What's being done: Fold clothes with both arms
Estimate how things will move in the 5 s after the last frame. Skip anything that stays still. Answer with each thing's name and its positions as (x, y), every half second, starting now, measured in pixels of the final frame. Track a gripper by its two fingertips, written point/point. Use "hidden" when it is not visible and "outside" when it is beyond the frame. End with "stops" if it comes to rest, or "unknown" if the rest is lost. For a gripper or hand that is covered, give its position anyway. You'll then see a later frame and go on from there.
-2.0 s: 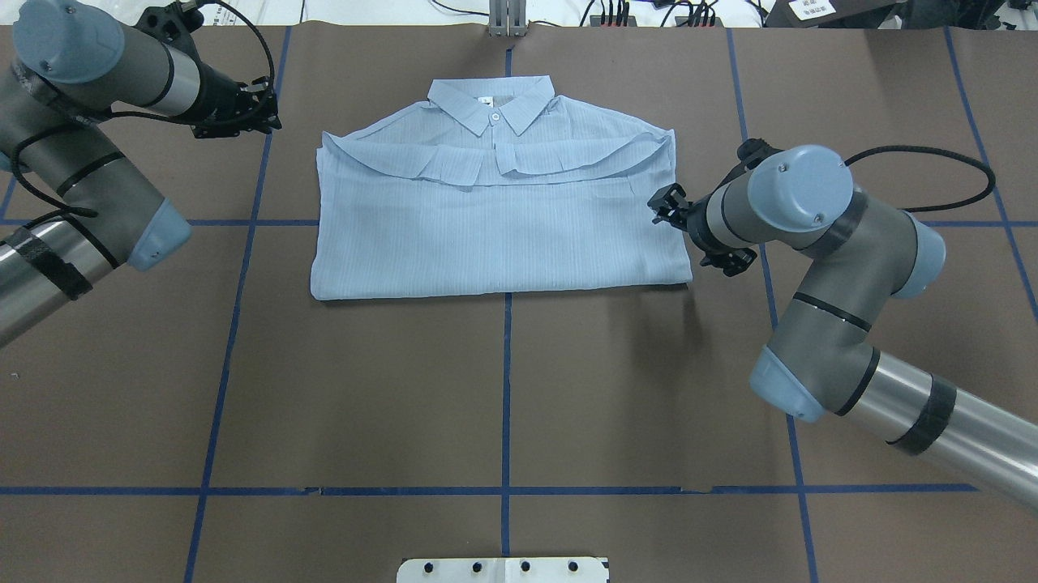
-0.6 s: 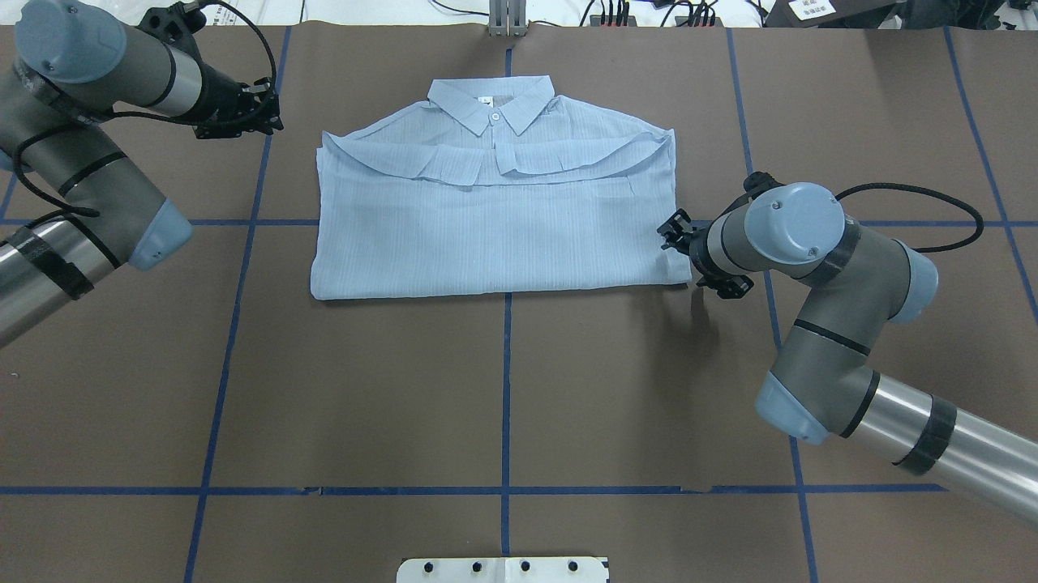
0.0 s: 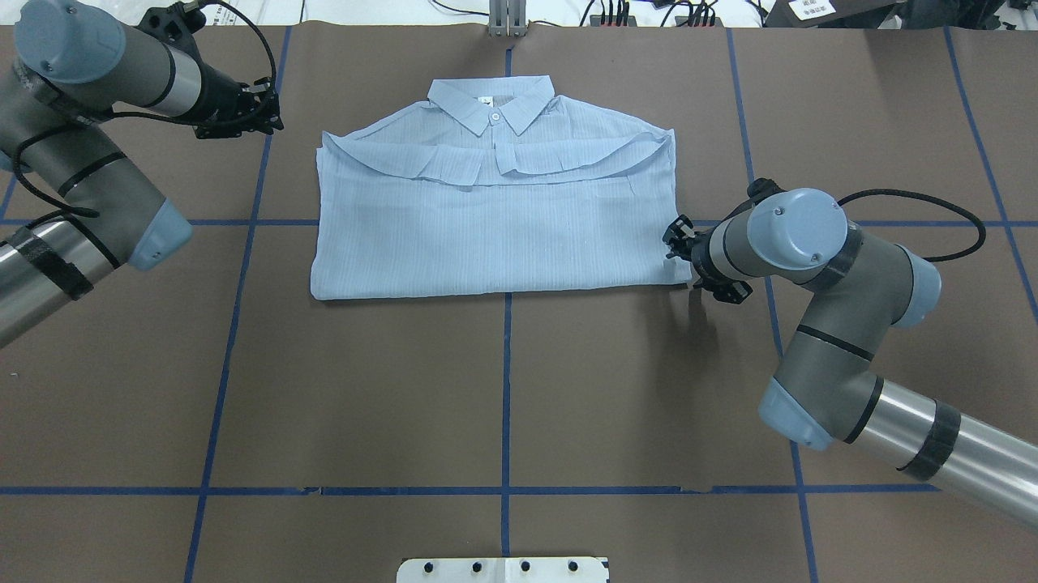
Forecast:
light blue shirt: (500, 202) (500, 205) (501, 208) (525, 249) (574, 330) (623, 412) (624, 415) (624, 415) (624, 415) (624, 415) (605, 403)
robot's left gripper: (272, 129)/(281, 125) (274, 130)/(282, 125) (275, 130)/(284, 125) (304, 147)/(313, 143) (331, 194)/(341, 188) (354, 238)/(367, 229) (371, 296)/(396, 274) (387, 358)/(415, 334) (401, 389)/(427, 366) (408, 387)/(428, 370) (404, 335)/(404, 335)
robot's right gripper: (672, 253)/(698, 283) (681, 268)/(681, 268) (683, 271)/(683, 272) (720, 358)/(721, 358) (740, 561)/(740, 562) outside (696, 558)/outside (672, 345)/(725, 391) (684, 309)/(735, 350) (685, 306)/(735, 346) (669, 306)/(718, 343)

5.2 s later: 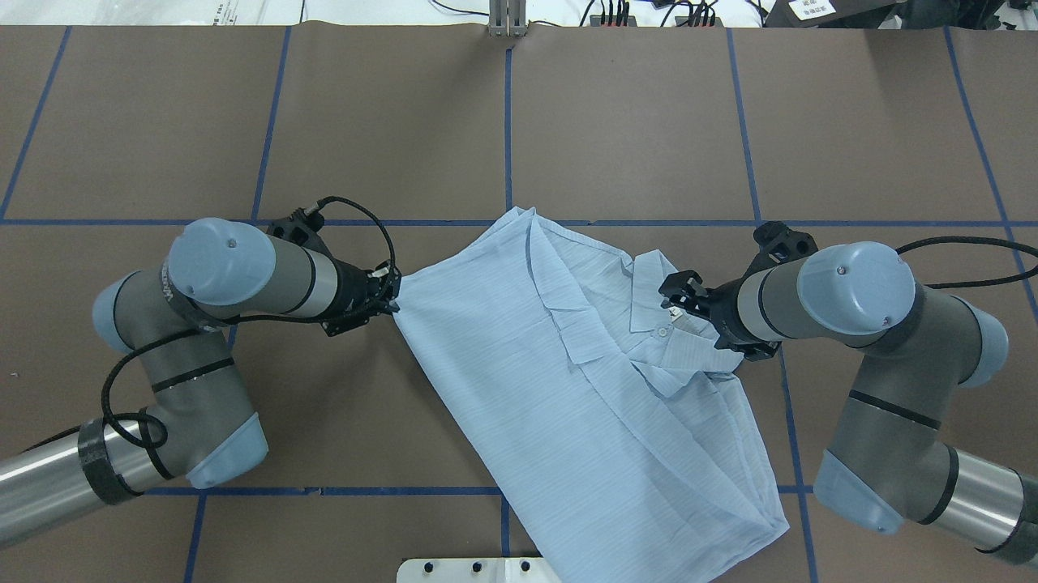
light blue shirt: (597, 398) (550, 356) (504, 314) (493, 304) stops
robot's left gripper: (395, 309)/(395, 309) (381, 201)/(381, 201) (412, 132)/(412, 132) (402, 126)/(419, 114) (346, 103)/(363, 90) (291, 103)/(307, 89) (283, 108)/(300, 94) (284, 108)/(301, 94) (286, 106)/(303, 92) stops
robot's right gripper: (667, 304)/(716, 341) (666, 299)/(714, 336) (657, 281)/(705, 319) (619, 279)/(669, 318) (544, 363)/(605, 388) (519, 416)/(583, 407) (517, 431)/(577, 409) (524, 438)/(582, 415) (590, 437)/(649, 414) (637, 431)/(696, 406) (585, 394)/(646, 370)

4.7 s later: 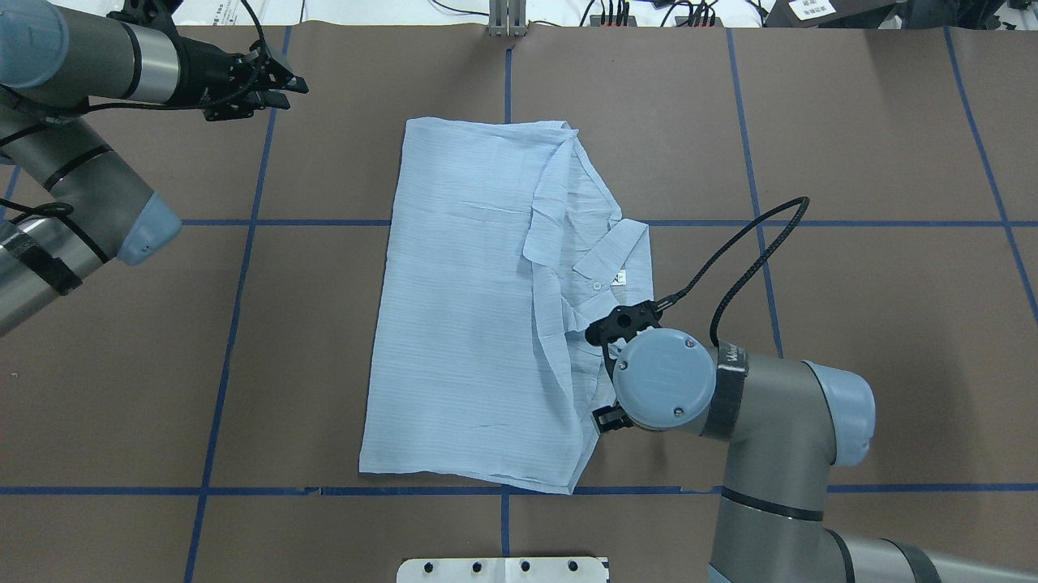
robot's right gripper: (621, 419)/(681, 394) (548, 378)/(608, 355) (533, 367)/(590, 347) (582, 348)/(638, 327) (650, 332)/(708, 308) (638, 338)/(701, 327) (572, 378)/(632, 405) (550, 408)/(593, 459) (544, 426)/(578, 483) (544, 442)/(577, 499) (543, 451)/(575, 505)

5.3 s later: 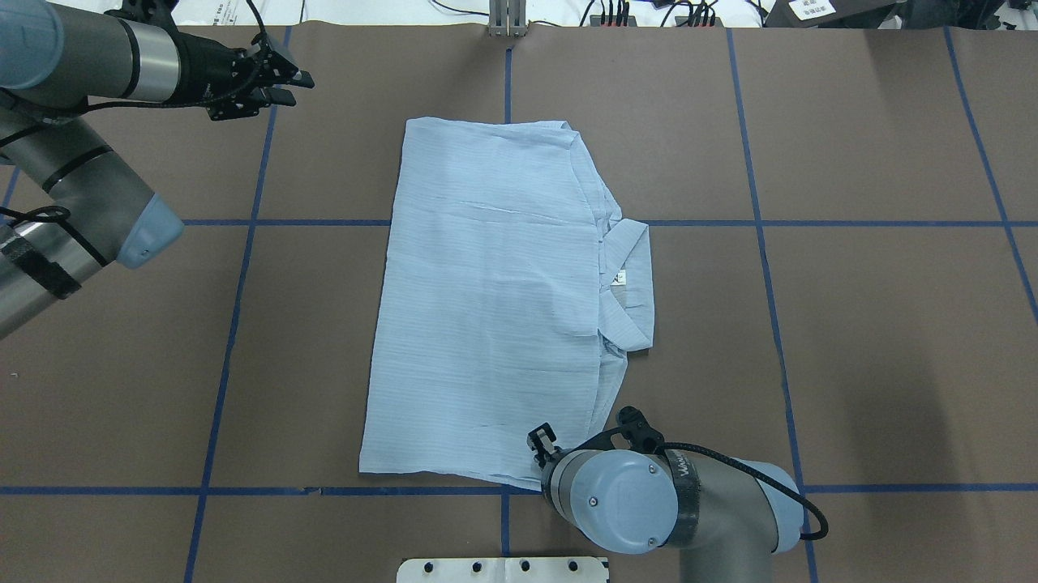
light blue shirt: (493, 304) (494, 303) (497, 303) (510, 307) (512, 314) stops
robot's left gripper: (295, 99)/(312, 82) (295, 99)/(312, 82) (294, 102)/(311, 85) (302, 127)/(318, 108) (319, 186)/(335, 165) (378, 320)/(396, 299) (377, 417)/(397, 395) (379, 467)/(402, 443) (382, 492)/(405, 468) (382, 506)/(407, 481) (385, 506)/(404, 487)
robot's right gripper: (541, 455)/(565, 496) (550, 466)/(550, 467) (562, 459)/(563, 460) (586, 466)/(587, 467) (586, 479)/(586, 480) stops

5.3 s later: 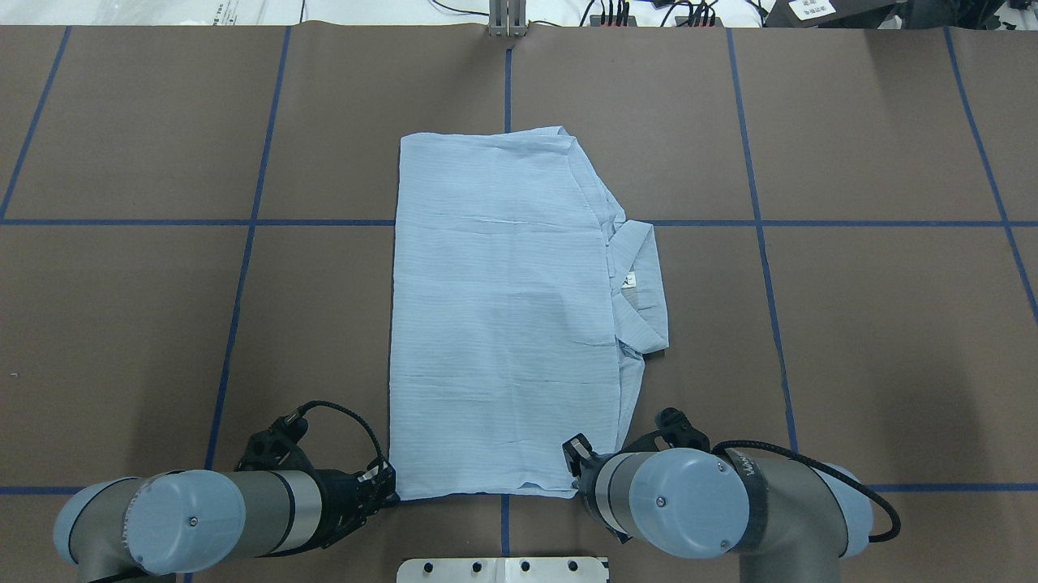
light blue shirt: (513, 316) (513, 316) (512, 313) (511, 297) (513, 263) (515, 246) (513, 230) (512, 221) stops
robot's left gripper: (393, 497)/(395, 495) (394, 497)/(394, 497) (400, 499)/(400, 499) (405, 461)/(405, 461) (416, 321)/(416, 321) (417, 220)/(417, 219) (412, 158)/(412, 158) (408, 133)/(408, 133) (407, 132)/(408, 131) (370, 115)/(385, 103) (284, 106)/(301, 101)
robot's right gripper: (580, 483)/(581, 484) (580, 483)/(581, 484) (577, 472)/(578, 473) (595, 408)/(596, 409) (596, 301)/(597, 303) (583, 211)/(583, 212) (563, 151)/(563, 152) (553, 126)/(554, 127) (555, 128)/(557, 131) (586, 103)/(616, 136) (676, 99)/(721, 128)

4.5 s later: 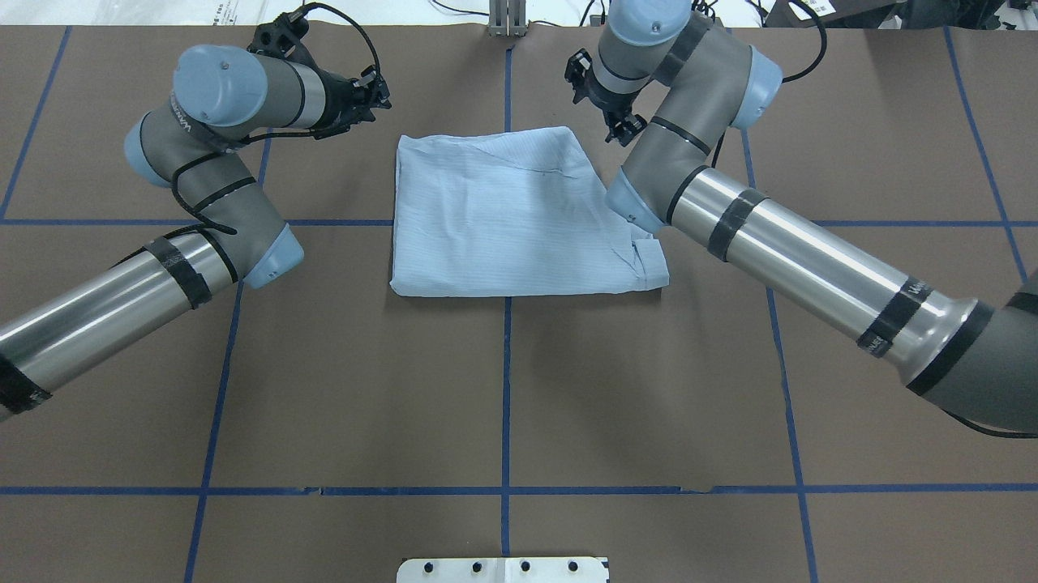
robot's left gripper: (372, 115)/(387, 104) (293, 107)/(310, 101) (138, 95)/(159, 94) outside/(26, 114) outside outside outside outside outside outside outside
robot's right gripper: (583, 105)/(610, 136) (668, 99)/(713, 129) (820, 100)/(875, 113) (985, 107)/outside outside outside outside outside outside outside outside

